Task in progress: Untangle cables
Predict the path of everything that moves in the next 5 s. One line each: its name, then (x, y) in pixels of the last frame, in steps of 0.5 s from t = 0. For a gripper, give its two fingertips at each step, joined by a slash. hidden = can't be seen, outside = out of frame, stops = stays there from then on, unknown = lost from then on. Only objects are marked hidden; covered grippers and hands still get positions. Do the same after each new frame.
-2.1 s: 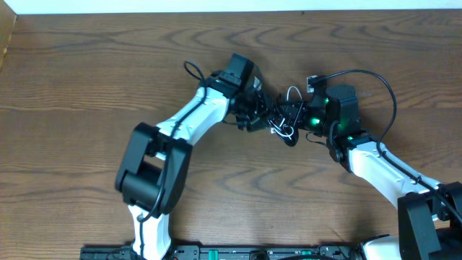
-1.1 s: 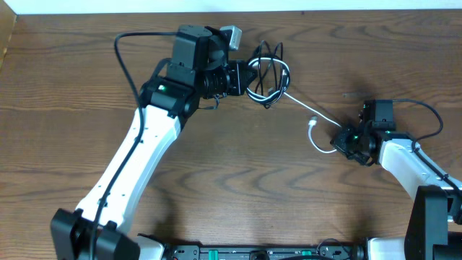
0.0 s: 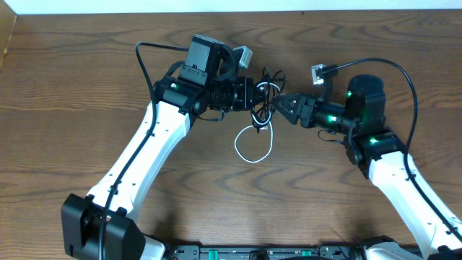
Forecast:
white cable: (260, 126) (261, 131) (258, 100) (234, 91) (247, 113) (265, 125) (271, 121) (287, 122) (278, 131) stops
black cable with large USB plug: (267, 98) (273, 105) (276, 87) (259, 76) (280, 102) (297, 121) (305, 130) (323, 139) (318, 143) (317, 144) (313, 142)
black cable with small plugs: (267, 98) (271, 105) (271, 84) (254, 73) (274, 96) (291, 114) (297, 123) (313, 127) (305, 134) (304, 134) (300, 130)
robot's left gripper: (263, 97)/(264, 97) (271, 102)/(272, 102) (250, 73)/(251, 73) (228, 60)/(229, 60) (259, 81)/(260, 81) (269, 99)/(270, 99) (236, 108)/(237, 108) (230, 71)/(255, 78) (256, 89)/(277, 100) (266, 93)/(283, 106) (262, 94)/(273, 99)
robot's right gripper: (272, 100)/(282, 101) (286, 103)/(289, 105) (340, 141)/(342, 142) (335, 128)/(362, 138) (278, 99)/(297, 91) (281, 97)/(285, 97) (294, 111)/(294, 111) (300, 107)/(300, 107) (289, 117)/(289, 117) (286, 119)/(286, 119) (288, 121)/(288, 121)

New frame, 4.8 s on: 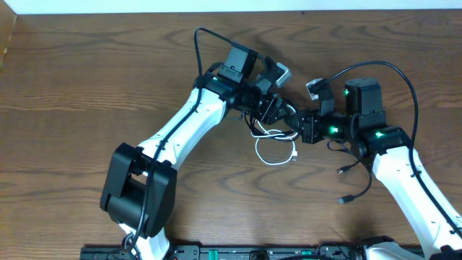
white cable: (277, 134) (273, 136) (272, 140) (272, 144) (274, 146) (276, 145) (276, 145) (277, 146) (277, 146) (274, 145) (276, 127)
black cable with large USB plug: (316, 144) (302, 144) (300, 148) (298, 151) (300, 155) (302, 156) stops
black cable with small plugs: (303, 134) (287, 128) (270, 130) (253, 132) (245, 146) (247, 155) (247, 153) (247, 152) (245, 150) (243, 145) (245, 140)
robot's left gripper: (277, 102)/(291, 114) (226, 71)/(239, 74) (180, 55)/(195, 54) (179, 72)/(205, 72) (222, 96)/(246, 101) (265, 111)/(287, 118) (258, 132)/(279, 127) (263, 145)/(279, 136) (271, 141)/(272, 140) (279, 115)/(282, 115) (276, 127)/(277, 127)
robot's right gripper: (287, 120)/(287, 120) (289, 131)/(289, 131) (301, 133)/(301, 133) (285, 119)/(285, 119) (314, 122)/(345, 135) (340, 125)/(370, 142) stops

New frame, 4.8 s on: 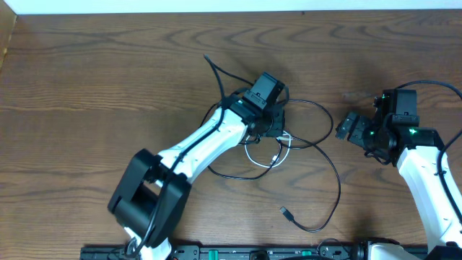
white cable: (271, 144) (284, 103) (279, 83) (262, 78) (245, 72) (256, 66) (264, 69) (266, 104) (301, 102) (343, 78) (391, 52)
black cable with large USB plug: (304, 157) (301, 156) (291, 158) (278, 160) (264, 163) stops
black cable with small plugs: (243, 144) (249, 134) (246, 133) (238, 137) (230, 141) stops
robot's left gripper: (273, 127)/(280, 127) (290, 79)/(291, 79) (263, 1)/(264, 1) outside outside outside (271, 6)/(272, 6) (301, 41)/(303, 40) (291, 41)/(299, 36) (239, 49)/(259, 41) (235, 65)/(255, 58)
robot's right gripper: (339, 127)/(371, 142) (335, 123)/(366, 137) (309, 108)/(330, 97) (268, 107)/(286, 90) (282, 87)/(297, 69) (312, 72)/(329, 60) (268, 93)/(283, 70) (262, 82)/(278, 67) (283, 74)/(283, 74) (349, 43)/(349, 43) outside

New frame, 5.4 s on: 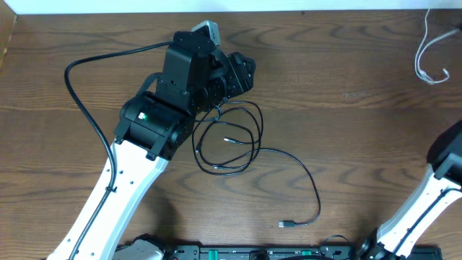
white cable: (432, 58) (433, 56) (428, 71) (427, 77) stops
black cable with large USB plug: (264, 163) (264, 163) (264, 163) (264, 163) (264, 163) (265, 163) (266, 162) (283, 133) (271, 111) (258, 93) (262, 88)
black cable with small plugs: (230, 141) (230, 141) (230, 141) (230, 141) (230, 141) (231, 141) (231, 140) (254, 134) (268, 142) stops
robot's left gripper: (233, 71)/(253, 63) (234, 72)/(254, 64) (233, 113)/(253, 114) (255, 128)/(267, 129) (256, 139)/(265, 140) (261, 144)/(268, 145) (265, 143)/(266, 144) (276, 30)/(278, 31) outside outside (208, 0)/(210, 1)
robot's right gripper: outside (448, 52)/outside (411, 30)/(441, 48) (402, 46)/(431, 61) (402, 47)/(432, 63) (403, 49)/(434, 64) (403, 49)/(433, 64) (389, 45)/(411, 56) (325, 47)/(346, 41) (260, 81)/(261, 50) (226, 89)/(224, 74)

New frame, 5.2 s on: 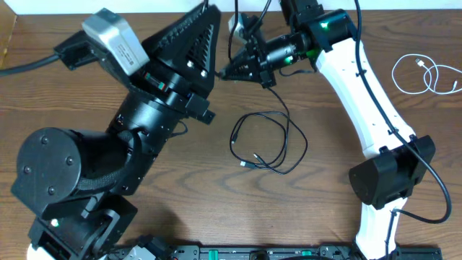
black cable with large USB plug: (264, 87) (296, 76) (415, 40) (430, 130) (430, 112) (424, 77) stops
black cable with small plugs: (267, 142) (267, 136) (269, 129) (269, 129) (269, 129) (269, 129) (269, 129) (269, 129) (269, 129) (270, 126) (271, 118)
robot's left gripper: (212, 10)/(214, 11) (197, 53)/(218, 55) (208, 57)/(240, 59) (212, 58)/(243, 60) (212, 58)/(243, 60) (218, 66)/(247, 70) (238, 109)/(262, 123) (230, 108)/(250, 121) (236, 111)/(251, 121) (245, 113)/(254, 119) (251, 94)/(252, 94)
robot's right gripper: (224, 73)/(224, 73) outside outside outside outside outside (400, 41)/(431, 59) (398, 43)/(430, 61) (393, 43)/(426, 59) (394, 43)/(427, 59) (381, 45)/(413, 60)

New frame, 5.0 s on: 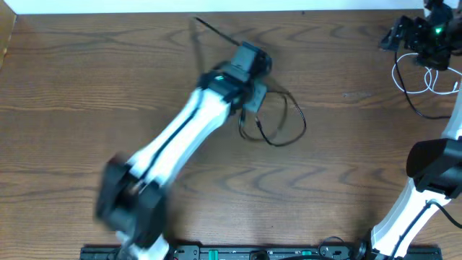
black cable with small plugs: (271, 118) (259, 90) (251, 88) (247, 92) (276, 79) hidden hidden (435, 119) (421, 126) (420, 130) (420, 130)
robot's left gripper: (251, 94)/(252, 94) (247, 56)/(248, 56) (212, 9)/(214, 9) outside (194, 46)/(196, 45) (182, 81)/(206, 73) (185, 80)/(209, 73) (186, 80)/(210, 73) (186, 75)/(212, 73) (183, 77)/(225, 84) (186, 78)/(227, 86)
robot's right gripper: (381, 45)/(413, 60) (329, 44)/(353, 43) (307, 65)/(317, 55) (257, 79)/(255, 59) (269, 50)/(269, 50) outside outside outside (435, 69)/outside (377, 64)/(423, 66) (382, 99)/(432, 102)

